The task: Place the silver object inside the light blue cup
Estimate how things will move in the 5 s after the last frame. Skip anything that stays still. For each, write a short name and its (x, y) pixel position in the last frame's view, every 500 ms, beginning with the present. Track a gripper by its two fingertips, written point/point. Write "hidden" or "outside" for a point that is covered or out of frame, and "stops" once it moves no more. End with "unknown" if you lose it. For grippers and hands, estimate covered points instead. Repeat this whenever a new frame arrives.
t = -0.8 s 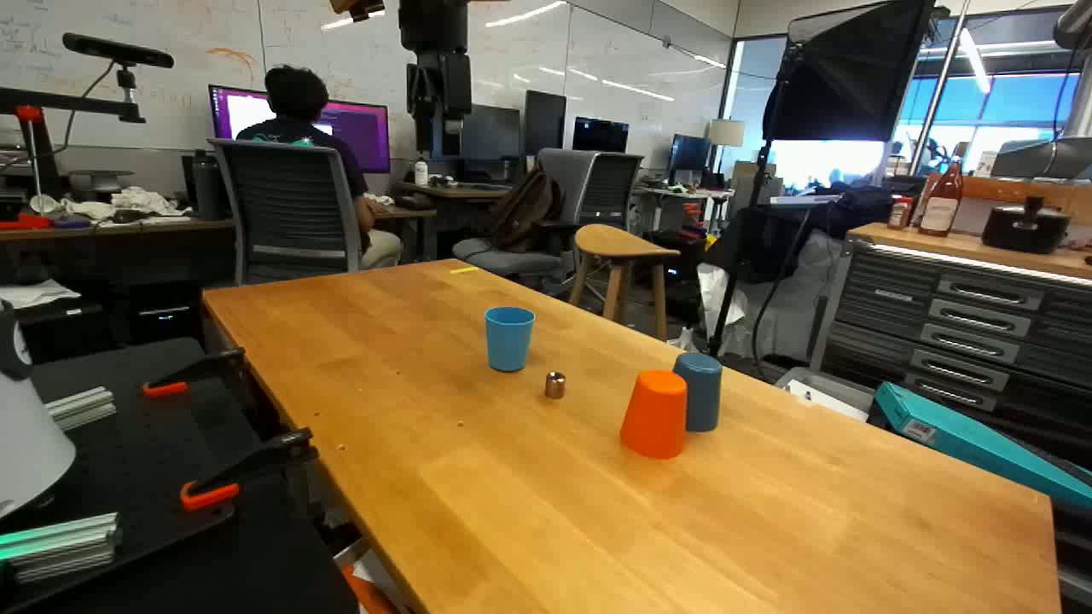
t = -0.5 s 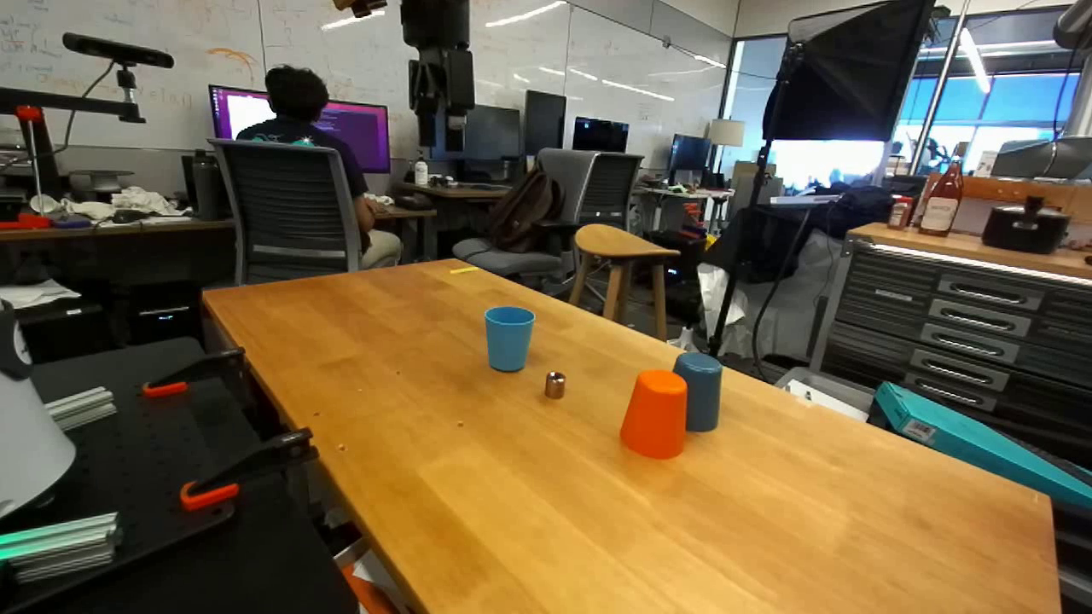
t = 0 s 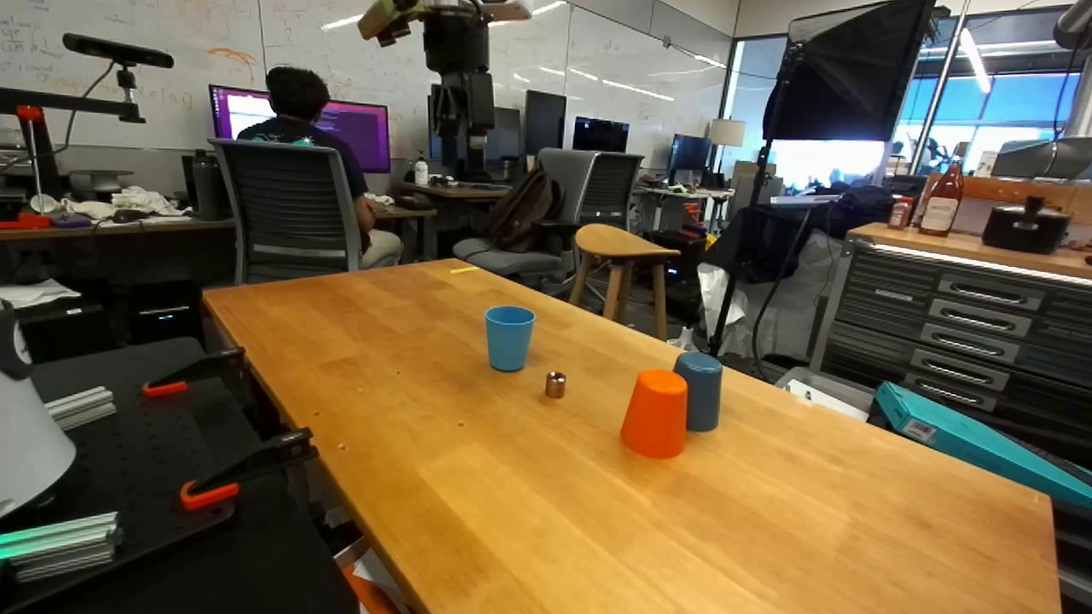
small silver cylinder: (555, 385) (555, 385) (555, 385) (555, 385) (555, 385) (555, 385) (553, 346) (551, 297) (518, 287) (514, 314) hidden
gripper: (477, 171)/(452, 168) (547, 257)/(523, 249) (540, 293)/(522, 283) (557, 342)/(546, 328) (555, 381)/(548, 364) (558, 397)/(555, 384) (555, 393)/(555, 385) (555, 308)/(552, 301) (518, 294)/(514, 287) (514, 324)/(511, 317) (520, 332)/(516, 321)

